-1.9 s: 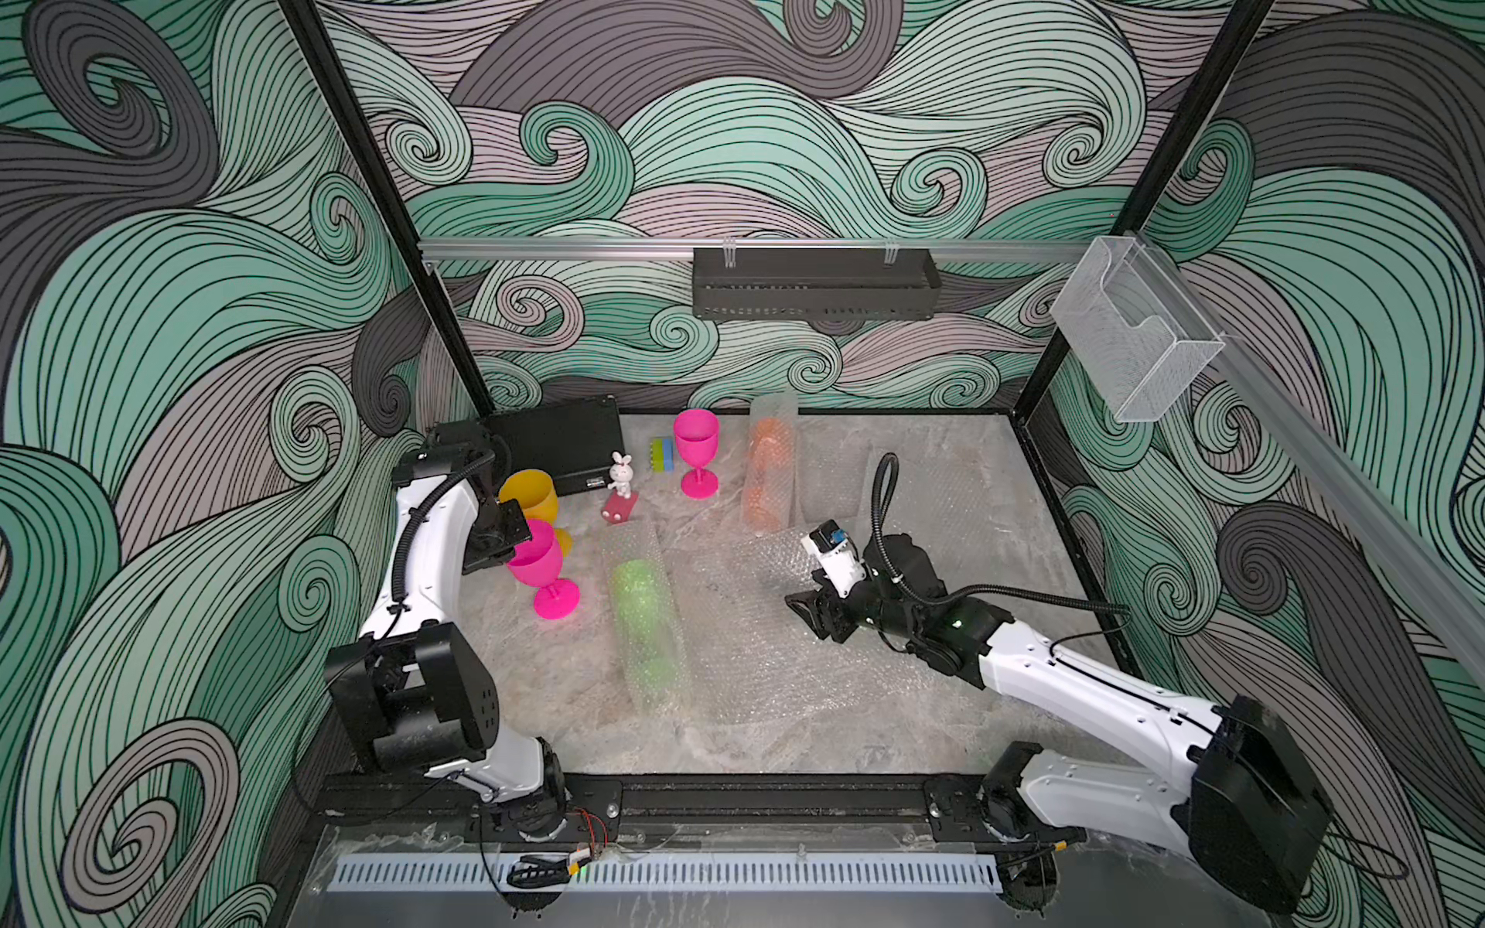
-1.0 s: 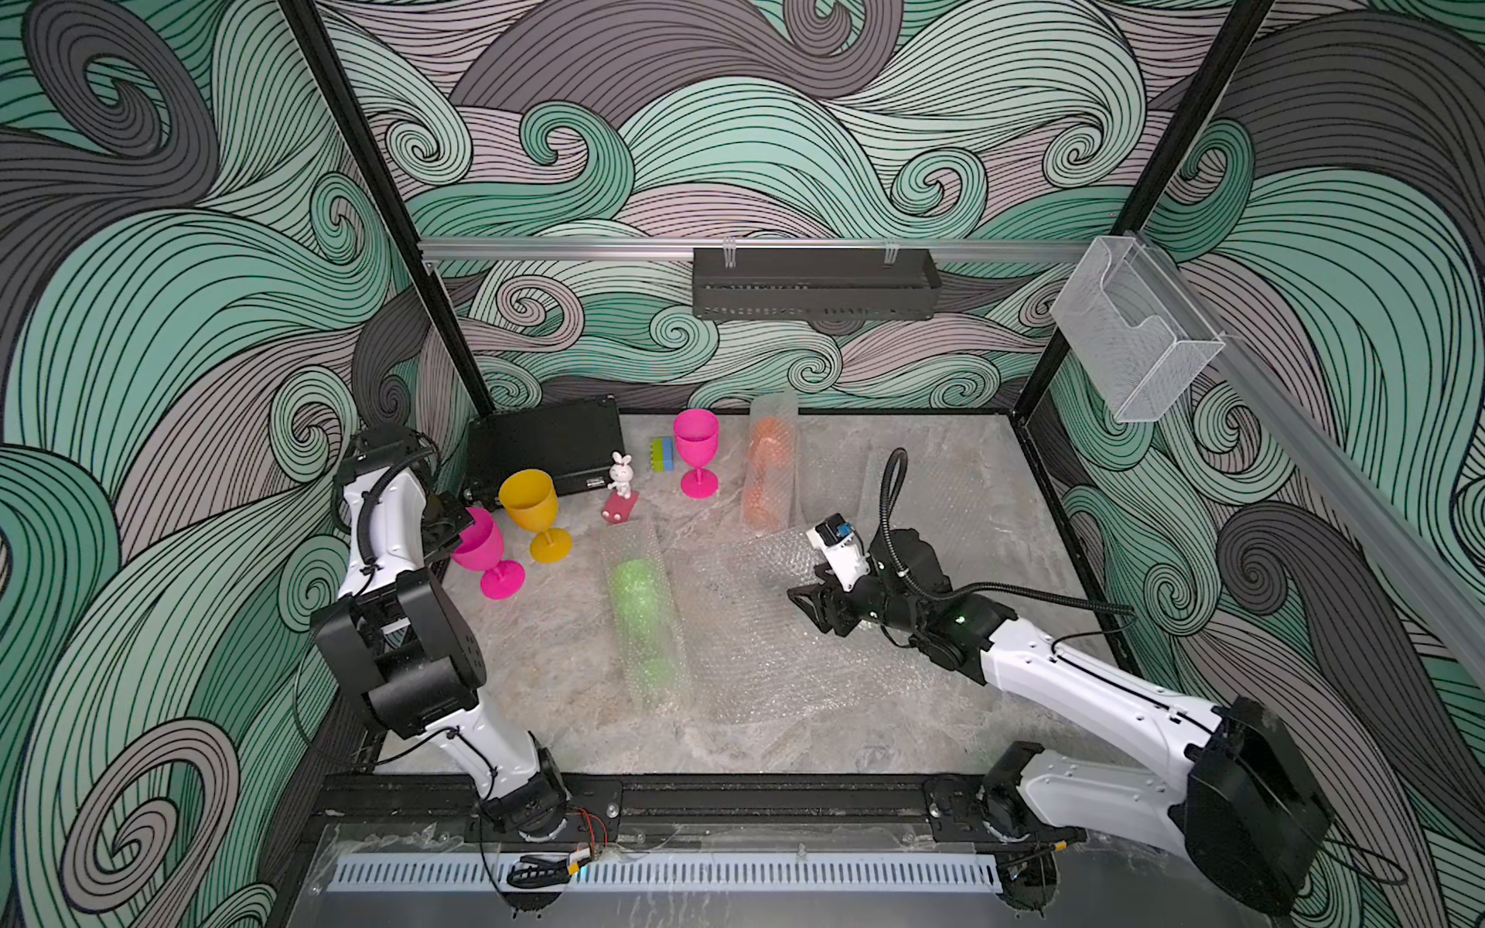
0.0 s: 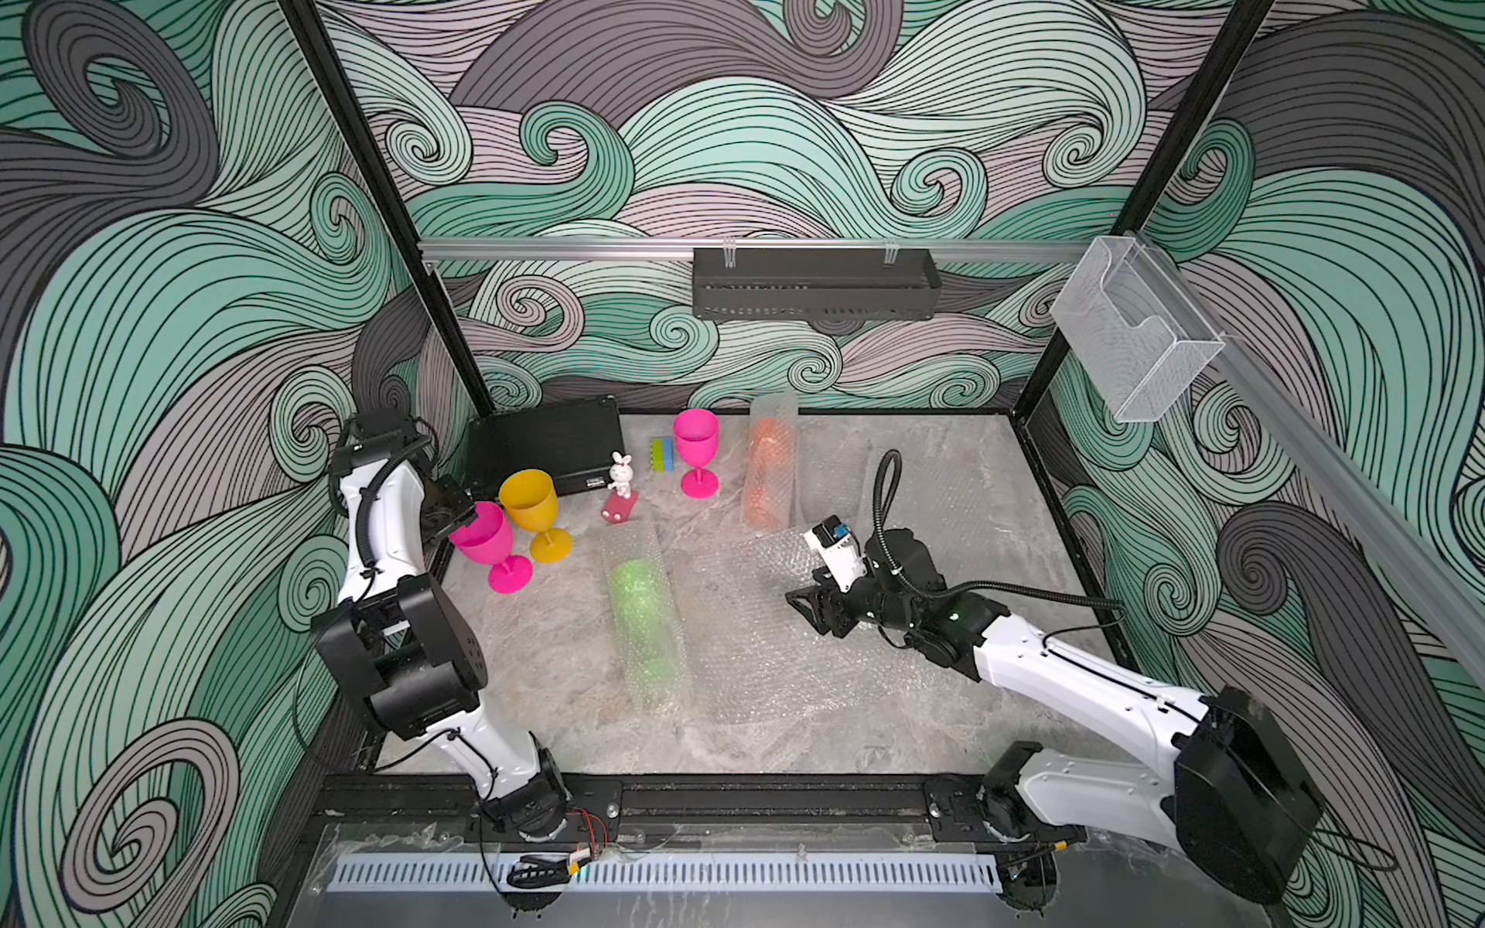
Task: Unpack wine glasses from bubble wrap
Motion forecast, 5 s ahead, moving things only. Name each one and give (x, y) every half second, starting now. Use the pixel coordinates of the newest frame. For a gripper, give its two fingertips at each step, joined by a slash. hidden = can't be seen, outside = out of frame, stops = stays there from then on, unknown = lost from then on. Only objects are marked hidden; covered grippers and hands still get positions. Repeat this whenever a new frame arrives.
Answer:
clear bubble wrap sheet: (773, 626) (773, 626) (773, 626) (780, 625) (790, 624) (801, 623) (814, 621) (832, 619) (849, 617) (900, 616) (907, 623)
robot's left gripper: (438, 543)/(466, 523) (481, 496)/(514, 479) (609, 560)/(637, 546) (634, 603)/(661, 590) (632, 619)/(656, 610) (620, 626)/(643, 618) stops
robot's right gripper: (787, 597)/(812, 576) (788, 600)/(814, 581) (789, 597)/(818, 582) (844, 589)/(881, 585) (853, 594)/(891, 593) (887, 587)/(929, 591) (880, 606)/(908, 610) (893, 598)/(894, 598) (938, 569)/(939, 569) (1029, 552)/(1030, 553) (1006, 550)/(1028, 571)

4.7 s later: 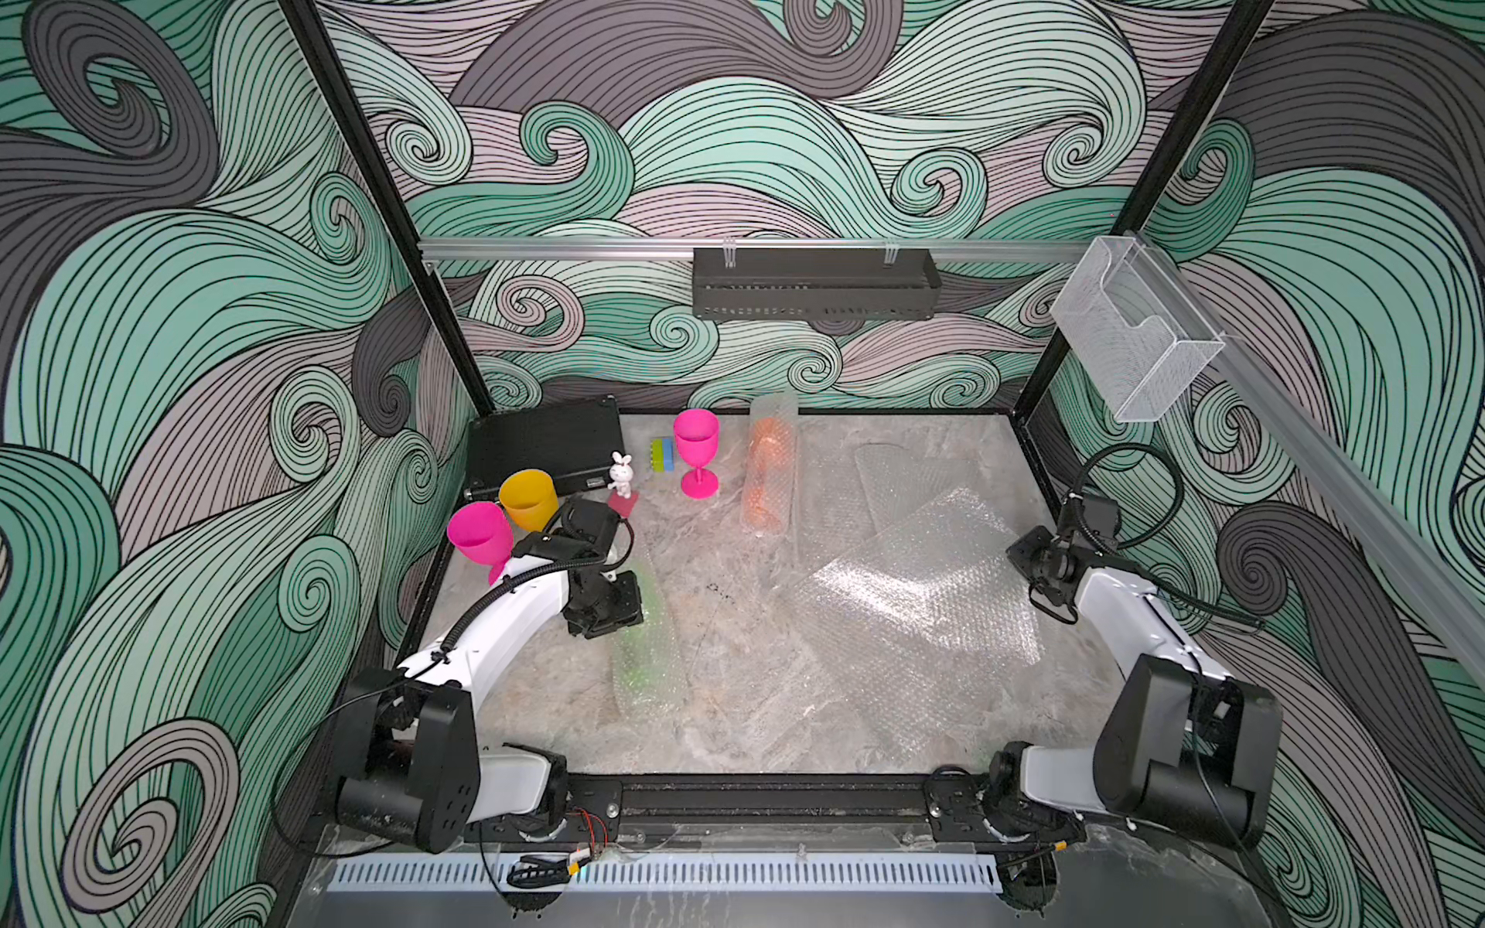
clear bubble wrap sheet: (924, 615) (893, 631) (893, 631) (893, 631) (893, 630) (897, 615) (905, 583) stops
robot's left gripper: (619, 627)/(642, 619) (619, 624)/(642, 617) (619, 624)/(645, 615) (617, 608)/(647, 595) (607, 600)/(636, 585) (606, 603)/(634, 587) (605, 611)/(633, 595) (612, 621)/(636, 606) stops
robot's right gripper: (1022, 556)/(1030, 565) (950, 546)/(978, 560) (790, 614)/(820, 603) (778, 636)/(803, 620) (793, 631)/(794, 630) (821, 567)/(822, 567) (820, 509)/(830, 508) (790, 517)/(813, 513) (684, 592)/(710, 576) (647, 625)/(675, 601) (663, 621)/(674, 611)

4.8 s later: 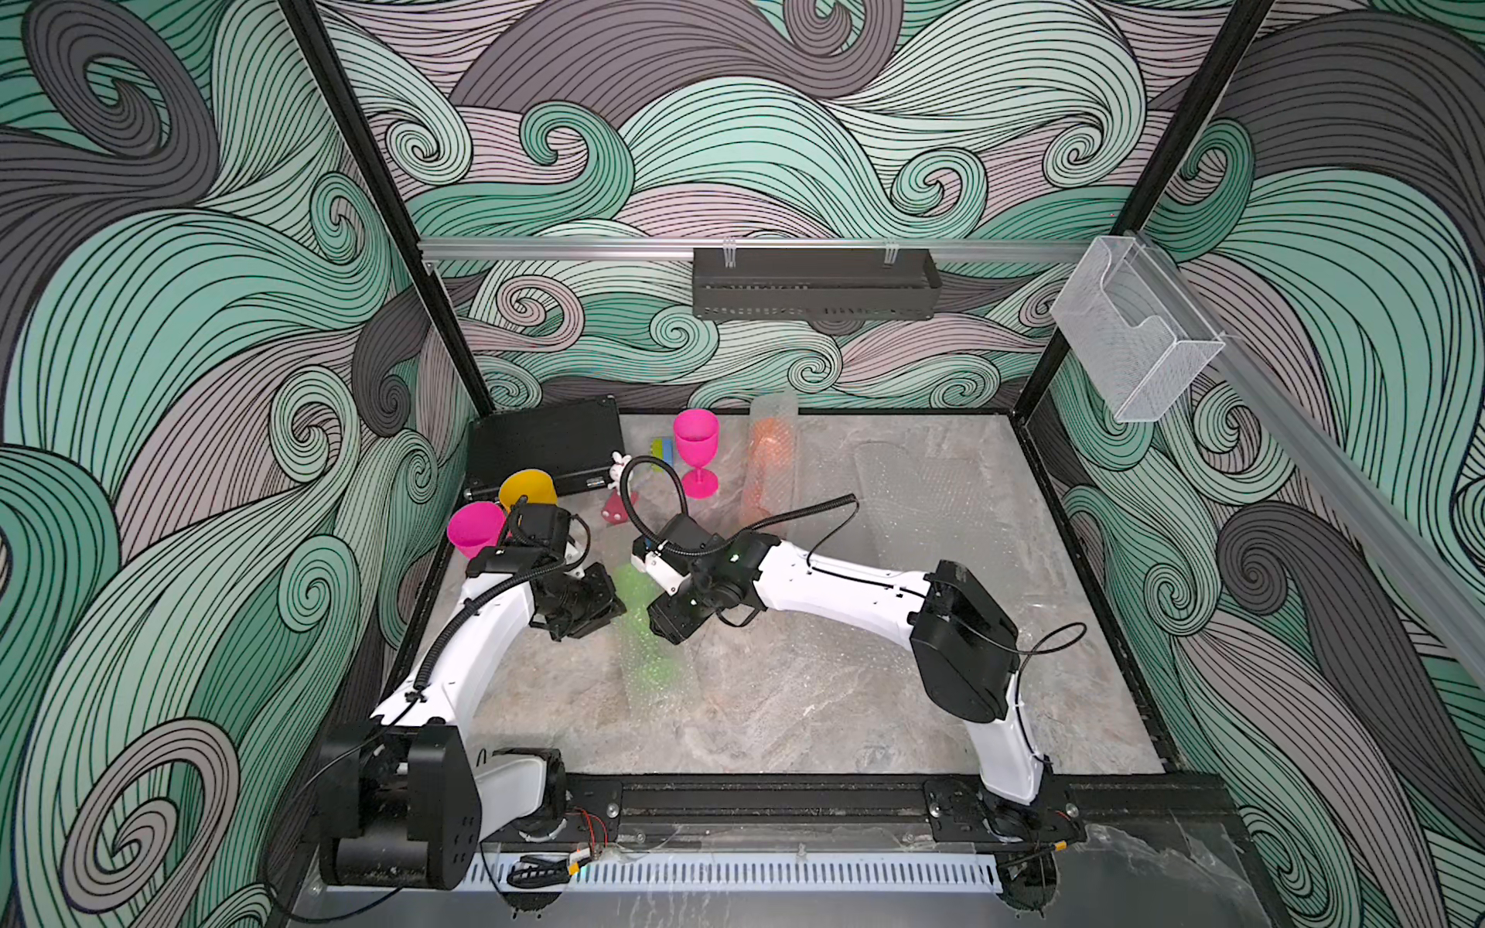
green wine glass: (647, 622) (652, 622) (684, 618) (706, 619) stops
clear bubble wrap sheet: (650, 622) (654, 622) (687, 620) (708, 619) stops
robot's left gripper: (611, 619)/(625, 609) (617, 616)/(630, 606) (630, 604)/(644, 593) (659, 609)/(677, 595) (689, 630)/(710, 617) (694, 632)/(707, 625) stops
robot's right gripper: (655, 628)/(678, 608) (669, 616)/(670, 615) (702, 607)/(703, 607) (730, 618)/(731, 617) (727, 615)/(727, 615) (720, 617)/(730, 611) (711, 617)/(727, 607) (710, 607)/(725, 597) (710, 597)/(725, 588) (707, 586)/(722, 579) (728, 592)/(732, 590)

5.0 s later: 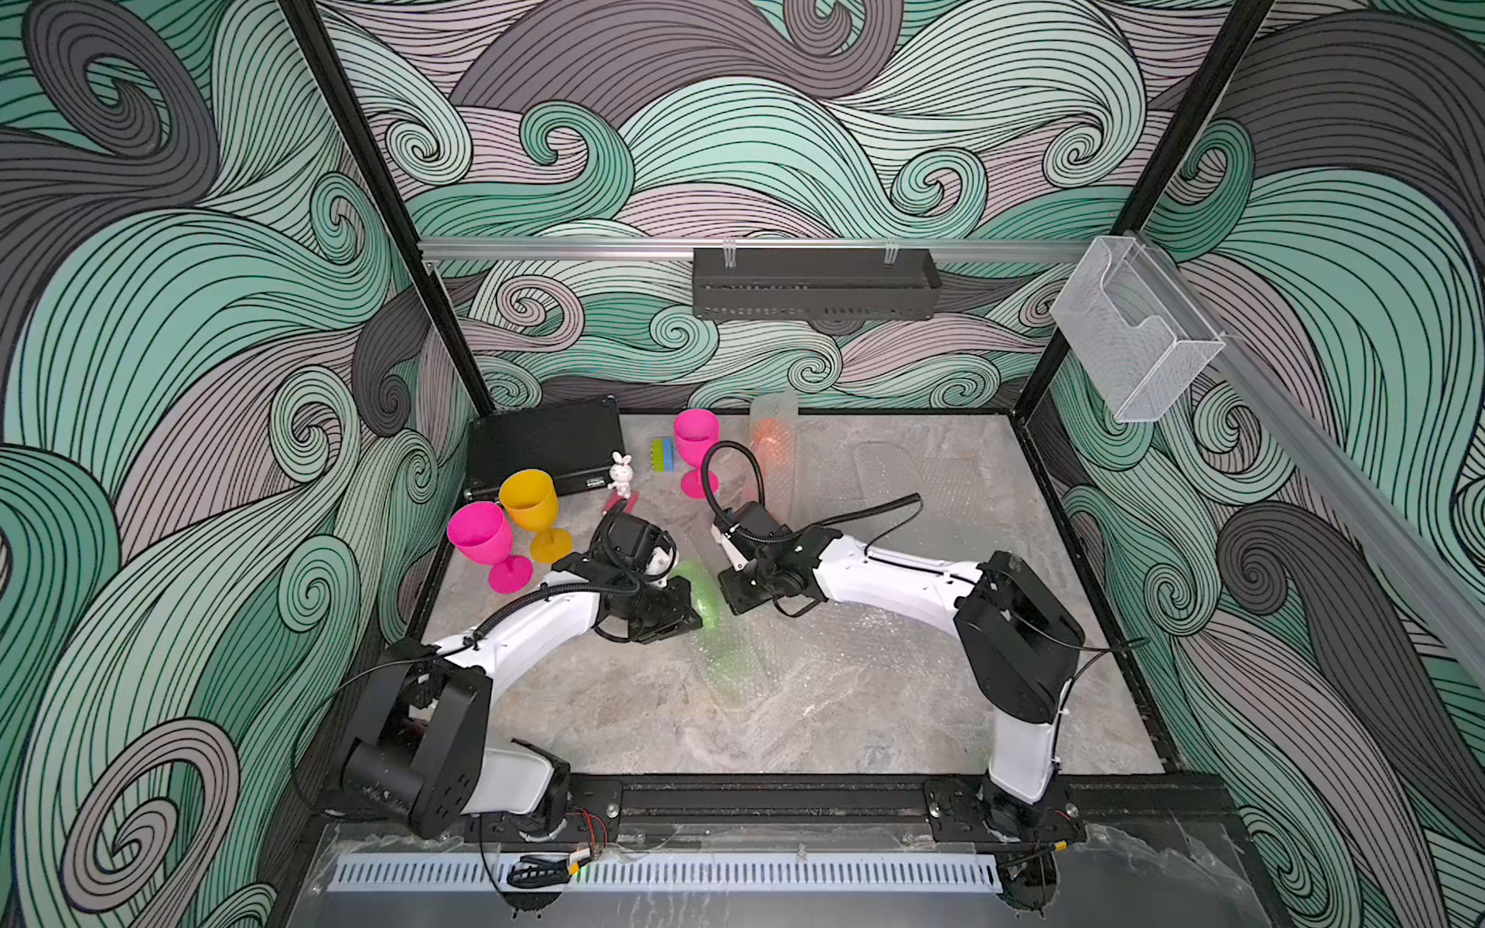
green wine glass: (712, 617) (715, 611) (738, 619) (754, 619) (758, 619) (743, 619) (743, 618) (753, 617) (759, 617) (757, 617) (746, 617)
clear bubble wrap sheet: (717, 619) (719, 613) (745, 617) (761, 619) (768, 620) (766, 624) (758, 626) (744, 629) stops
robot's left gripper: (699, 626)/(701, 625) (696, 611)/(699, 610) (700, 608)/(710, 607) (706, 607)/(726, 602) (719, 633)/(736, 630) (678, 642)/(691, 640) (639, 605)/(659, 601) (680, 572)/(701, 563) (689, 636)/(707, 626) (680, 651)/(698, 642) (681, 650)/(699, 641)
robot's right gripper: (728, 592)/(732, 590) (759, 577)/(760, 576) (806, 593)/(807, 593) (829, 597)/(830, 596) (823, 602)/(824, 601) (825, 602)/(826, 602) (827, 601)/(831, 601) (826, 600)/(850, 598) (833, 602)/(858, 601) (847, 604)/(872, 606) (858, 592)/(880, 600)

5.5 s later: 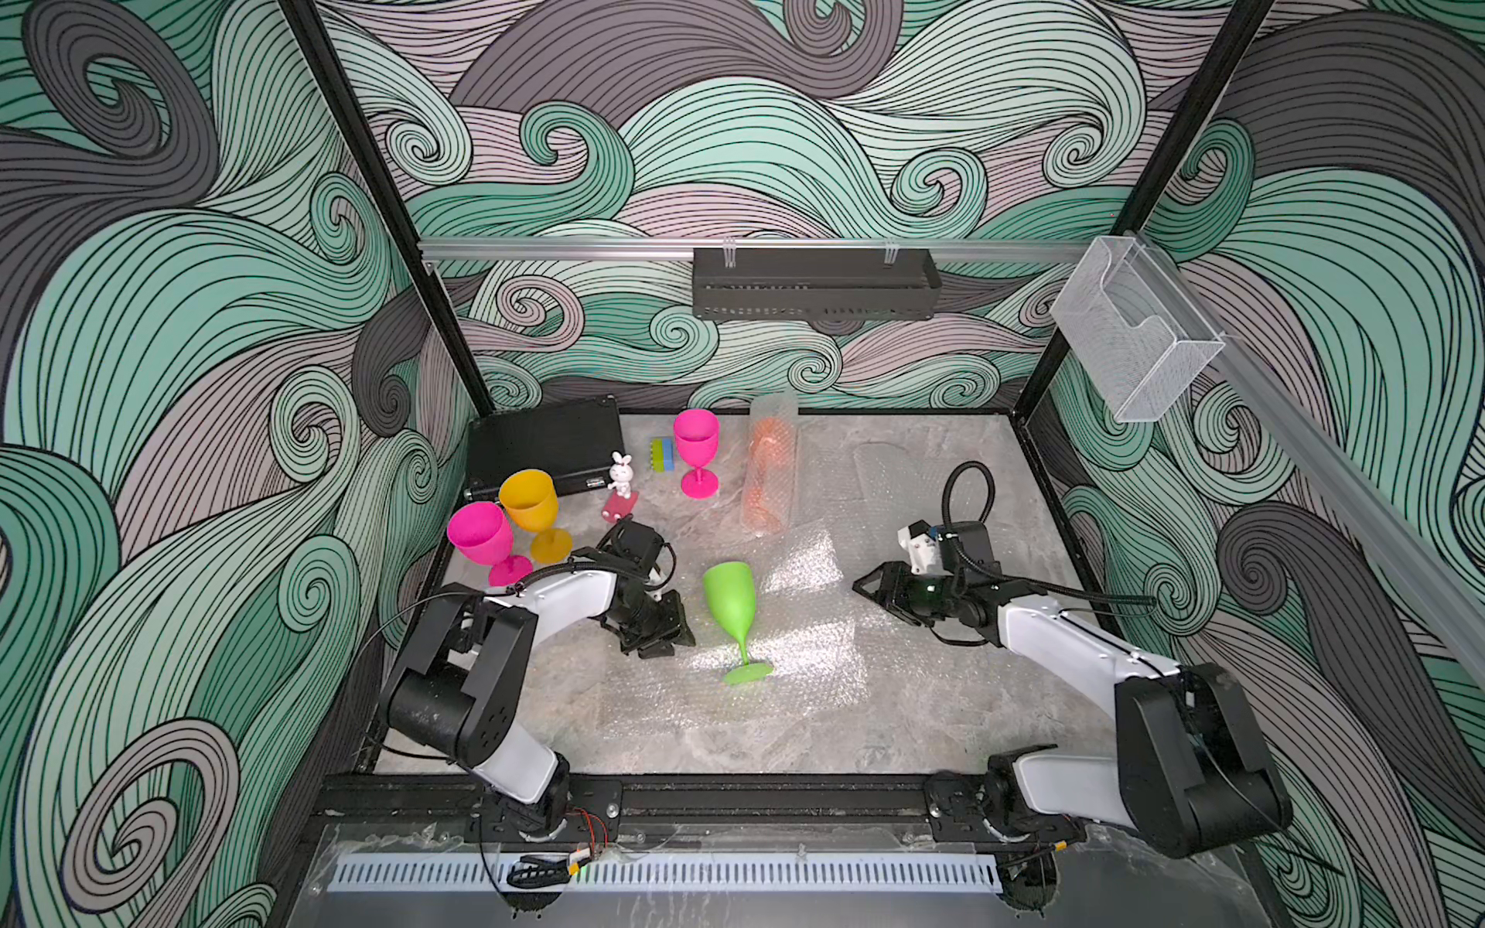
green wine glass: (736, 617) (747, 615) (755, 615) (770, 613) (787, 615) (780, 617) (778, 617) (791, 617) (807, 617) stops
robot's left gripper: (674, 651)/(693, 642) (704, 622)/(724, 612) (735, 638)/(756, 628) (759, 631)/(780, 623) (771, 630)/(792, 626) (756, 626)/(777, 622) (751, 645)/(773, 638) (765, 659)/(787, 652) (782, 651)/(804, 642) (790, 658)/(814, 649) (797, 656)/(807, 653)
robot's right gripper: (854, 586)/(871, 597) (863, 581)/(882, 591) (846, 593)/(864, 600) (817, 608)/(835, 612) (816, 605)/(834, 610) (808, 574)/(827, 576) (804, 582)/(824, 584) (806, 589)/(825, 590) (809, 614)/(828, 616) stops

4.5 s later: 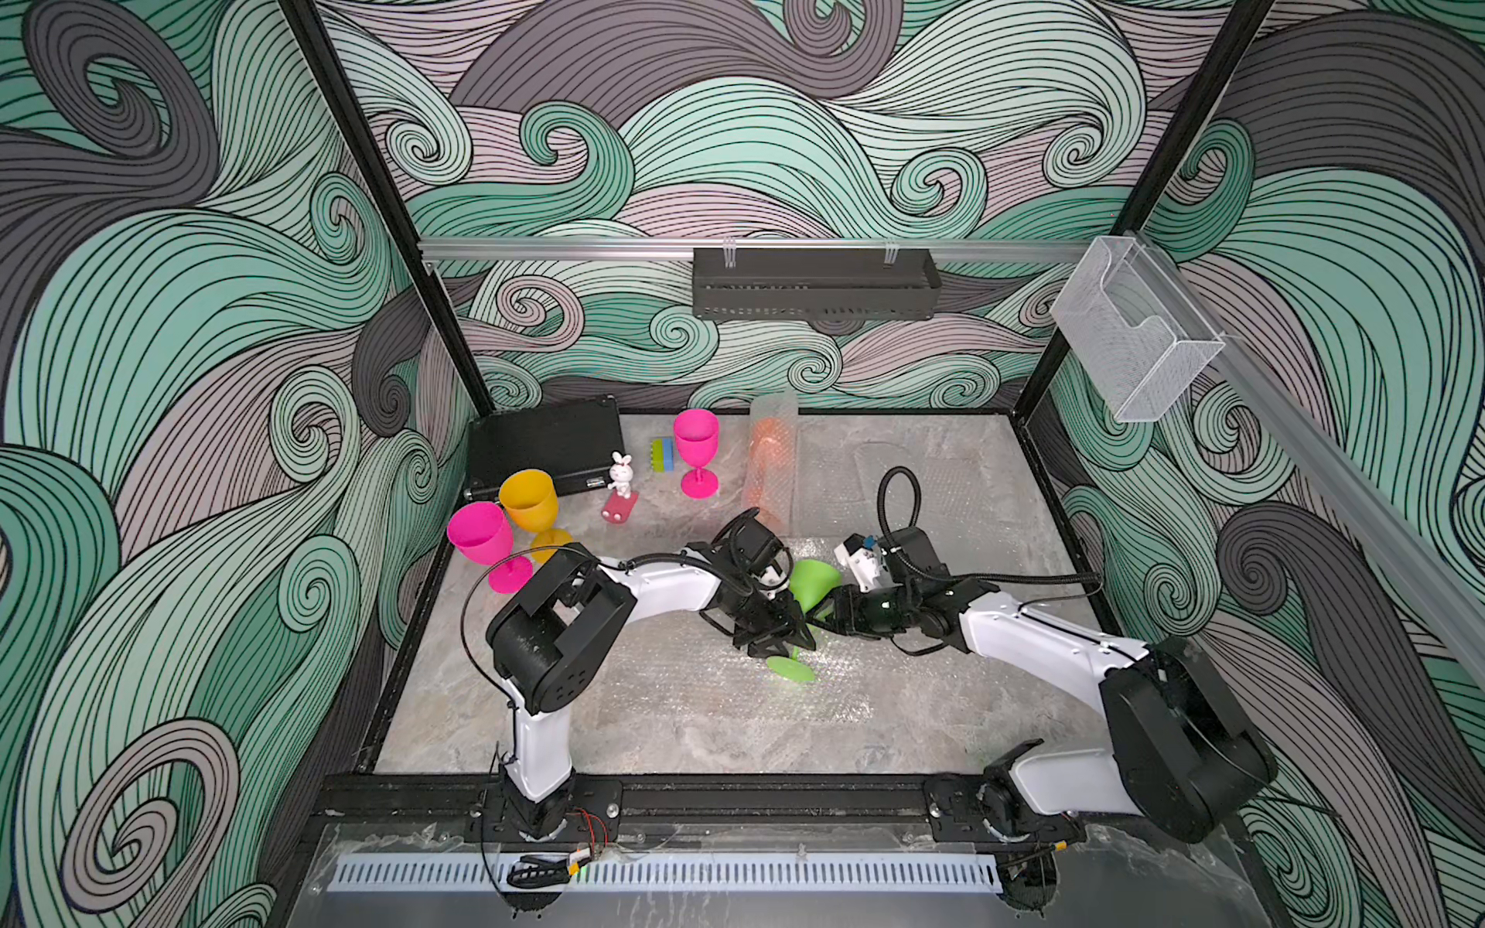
green wine glass: (805, 615) (807, 615) (806, 613) (793, 595) (793, 585) (804, 587) (807, 584) (805, 567) (802, 541) (763, 516) (715, 502)
robot's left gripper: (790, 658)/(814, 649) (797, 656)/(807, 653) (801, 652)/(805, 651) (771, 619)/(774, 620) (752, 612)/(754, 615) (763, 602)/(765, 605) (764, 596)/(767, 600) (759, 586)/(766, 597) (728, 538)/(775, 583) (619, 534)/(682, 538) (572, 579)/(628, 555)
robot's right gripper: (806, 619)/(824, 622) (808, 614)/(826, 617) (828, 586)/(847, 587) (852, 560)/(871, 562) (843, 546)/(859, 547) (830, 555)/(841, 558) (824, 557)/(828, 559) (822, 554)/(822, 554) (829, 528)/(829, 528) (778, 497)/(779, 497) (711, 492)/(713, 492)

